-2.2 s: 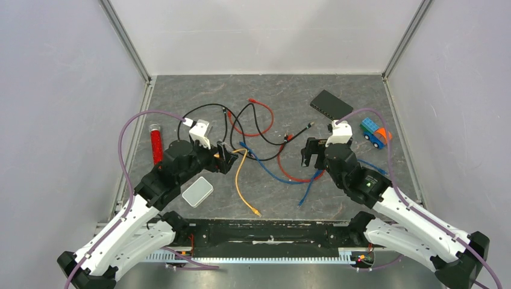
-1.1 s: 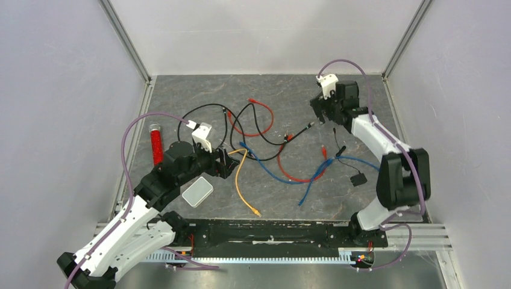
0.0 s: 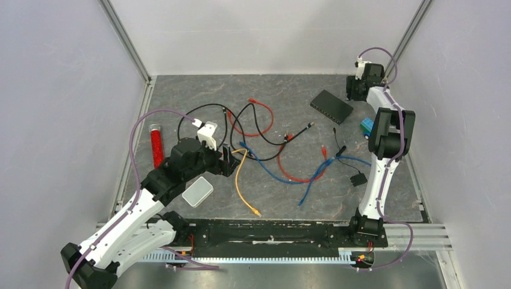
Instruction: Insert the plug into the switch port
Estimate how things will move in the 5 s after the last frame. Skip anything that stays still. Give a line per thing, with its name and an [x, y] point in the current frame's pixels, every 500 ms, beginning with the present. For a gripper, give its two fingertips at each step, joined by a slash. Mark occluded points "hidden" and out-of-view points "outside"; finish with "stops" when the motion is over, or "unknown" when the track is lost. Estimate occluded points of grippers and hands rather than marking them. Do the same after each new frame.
robot's left gripper: [223, 154]/[239, 160] [225, 155]/[241, 162] [226, 154]/[241, 162] [225, 154]/[240, 161] [224, 154]/[240, 162] [225, 154]/[240, 162] [225, 154]/[240, 162] [226, 154]/[241, 161] [238, 134]/[253, 140] [271, 119]/[283, 124] [290, 112]/[298, 117]
robot's right gripper: [349, 97]/[361, 97] [346, 106]/[356, 106] [346, 112]/[355, 113] [330, 128]/[338, 131] [321, 143]/[329, 143] [308, 128]/[315, 132] [306, 122]/[311, 127] [309, 124]/[309, 124] [310, 96]/[310, 97] [304, 98]/[304, 98] [303, 103]/[303, 103]

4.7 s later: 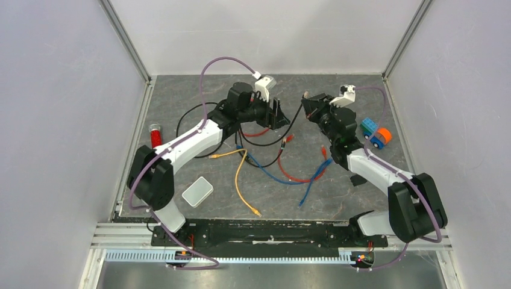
black ethernet cable: [267, 136] [266, 142] [261, 150] [256, 157] [252, 165] [252, 166] [252, 168] [252, 167] [252, 167] [252, 166] [250, 160]
robot's left gripper: [279, 117]/[290, 122] [292, 114]/[299, 118] [301, 117]/[301, 117] [291, 127]/[291, 127] [289, 131]/[289, 131] [291, 134]/[291, 134] [287, 130]/[292, 137] [292, 124]/[295, 129] [293, 129]/[295, 132] [292, 128]/[292, 128] [285, 121]/[285, 121]
robot's right gripper: [304, 100]/[304, 100] [302, 105]/[302, 106] [303, 109]/[304, 110] [311, 103]/[319, 105] [302, 116]/[307, 117] [296, 120]/[297, 120] [297, 123]/[298, 123] [297, 122]/[297, 122] [297, 121]/[297, 122] [307, 114]/[315, 120] [332, 98]/[345, 101]

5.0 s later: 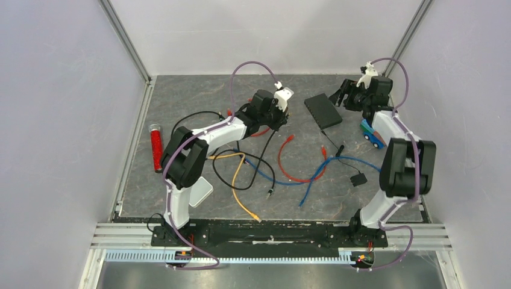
black network switch: [323, 111] [321, 111] [319, 112] [309, 114] [305, 116] stops
black ethernet cable: [250, 160] [255, 158] [260, 156] stops
robot's left gripper: [285, 121]/[285, 121] [288, 127]/[288, 127] [291, 130]/[291, 130] [290, 131]/[290, 131] [291, 135]/[291, 135] [292, 137]/[292, 137] stops
robot's right gripper: [331, 98]/[345, 101] [329, 101]/[340, 102] [321, 109]/[329, 109] [307, 112]/[315, 110] [308, 114]/[314, 112] [307, 116]/[312, 115] [307, 117]/[312, 115] [307, 117]/[312, 115] stops

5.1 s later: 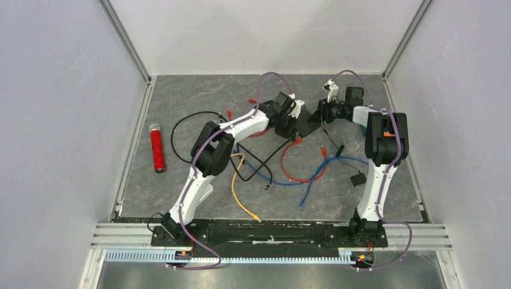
black network switch: [303, 120] [302, 121] [301, 123] [300, 127] [299, 129] [299, 129] [297, 129] [295, 129] [298, 128] [304, 124] [306, 117]
robot's left gripper: [293, 140]/[293, 140] [292, 142]/[292, 142] [292, 142]/[292, 142] [291, 143]/[294, 145] [291, 144]/[294, 147] [288, 145]/[290, 148] [288, 147]/[288, 147] [288, 148]/[288, 148] [288, 148]/[288, 148] [298, 140]/[298, 140] [299, 129]/[305, 134]
robot's right gripper: [308, 121]/[312, 119] [306, 122]/[309, 120] [306, 124]/[310, 123] [308, 128]/[313, 128] [308, 130]/[313, 131] [308, 130]/[312, 131] [306, 130]/[310, 130] [305, 132]/[308, 132] [305, 132]/[308, 132] [316, 123]/[322, 126] [328, 111]/[337, 114]

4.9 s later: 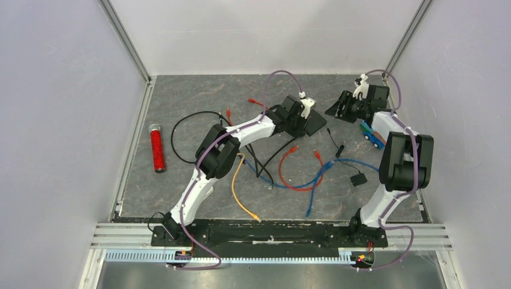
red ethernet cable: [301, 169] [301, 169] [301, 169] [301, 169] [303, 161] [309, 139] [313, 122] [317, 122] [320, 123] [324, 124] [327, 128]
blue ethernet cable: [283, 172] [283, 172] [283, 172] [283, 172] [282, 169] [281, 161] [281, 155] stops
blue ethernet cable: [340, 180] [340, 180] [340, 180] [340, 180] [337, 175] [329, 159] [322, 147] [323, 146] [325, 147] [326, 149] [328, 155]
robot's left gripper: [300, 132]/[304, 134] [284, 119]/[298, 127] [234, 128]/[251, 139] [218, 136]/[235, 146] [216, 135]/[234, 144] [217, 133]/[235, 142] [217, 133]/[234, 142] [217, 133]/[234, 142] [219, 134]/[236, 143] [232, 128]/[248, 138] [268, 113]/[284, 120]
robot's right gripper: [327, 112]/[335, 116] [331, 128]/[341, 130] [317, 156]/[326, 155] [316, 158]/[324, 156] [318, 148]/[319, 148] [324, 114]/[324, 114] [342, 84]/[342, 84] [332, 83]/[332, 83] [326, 91]/[326, 90] [326, 89]/[326, 88] [322, 97]/[323, 96]

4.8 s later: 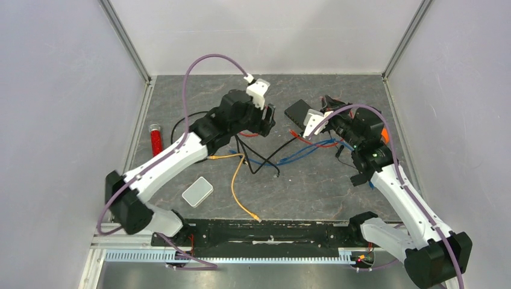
red ethernet cable: [326, 128] [329, 128] [330, 126] [332, 125] [332, 129] [335, 130] [352, 117] [344, 112] [326, 114] [309, 131] [303, 141]
blue ethernet cable: [328, 155] [328, 155] [330, 157] [331, 157] [329, 153] [328, 148] [325, 145] [323, 148] [321, 152] stops
robot's left gripper: [258, 114]/[274, 122] [282, 126]/[294, 131] [292, 155]/[294, 156] [287, 157]/[296, 164] [291, 166]/[295, 170] [291, 148]/[291, 148] [286, 154]/[286, 154] [277, 163]/[285, 168] [279, 125]/[290, 133] [296, 139]/[303, 151] [306, 149]/[306, 149]
robot's right gripper: [324, 97]/[324, 97] [322, 97]/[322, 97] [326, 91]/[327, 90] [330, 89]/[330, 88] [332, 90]/[332, 89] [336, 108]/[336, 107] [352, 94]/[352, 94] [373, 70]/[373, 70] [360, 88]/[361, 88] [327, 129]/[327, 130] [321, 133]/[321, 134]

